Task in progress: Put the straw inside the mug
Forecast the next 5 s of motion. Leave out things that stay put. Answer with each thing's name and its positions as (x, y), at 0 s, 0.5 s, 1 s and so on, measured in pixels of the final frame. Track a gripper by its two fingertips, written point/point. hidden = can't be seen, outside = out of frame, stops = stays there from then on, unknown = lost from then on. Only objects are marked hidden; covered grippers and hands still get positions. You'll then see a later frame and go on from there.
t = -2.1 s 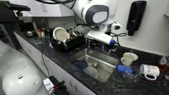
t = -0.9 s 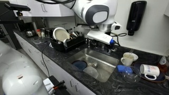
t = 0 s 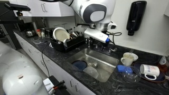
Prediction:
gripper: (103, 49)/(94, 45) (89, 43)/(81, 39) (89, 43)/(81, 38) (85, 38)/(77, 34) (73, 34)/(67, 29) (65, 33)/(59, 29) (62, 31)/(55, 28) (60, 33)/(53, 30) (60, 35)/(53, 32) (63, 36)/(56, 34) (64, 36)/(58, 35)

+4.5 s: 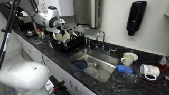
clear plastic straw: (65, 41) (65, 41) (65, 41) (65, 41) (66, 40) (67, 37) (71, 31) (77, 30) (82, 33) (86, 37) (92, 40)
gripper: (63, 36)/(57, 34) (64, 36)/(58, 35) (66, 36)/(61, 35) (65, 37)/(63, 37) (64, 36)/(63, 36) (67, 32)/(66, 32) (74, 23)/(73, 23) (80, 22)/(79, 22) (85, 27)/(84, 27) (89, 31)/(89, 31) (96, 33)/(95, 33)

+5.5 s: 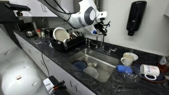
clear plastic straw: (101, 42) (109, 42) (115, 41) (123, 39) (125, 43) (127, 46) (128, 49) (127, 51) (126, 53) stops
gripper: (106, 35)/(105, 35) (113, 33)/(113, 33) (119, 32)/(119, 32) (128, 30)/(127, 29) (133, 33)/(132, 33) (132, 38)/(132, 38) (132, 42)/(131, 41) (131, 42)/(131, 42) (133, 42)/(129, 42) (128, 44)/(120, 43) (112, 42)/(104, 41)

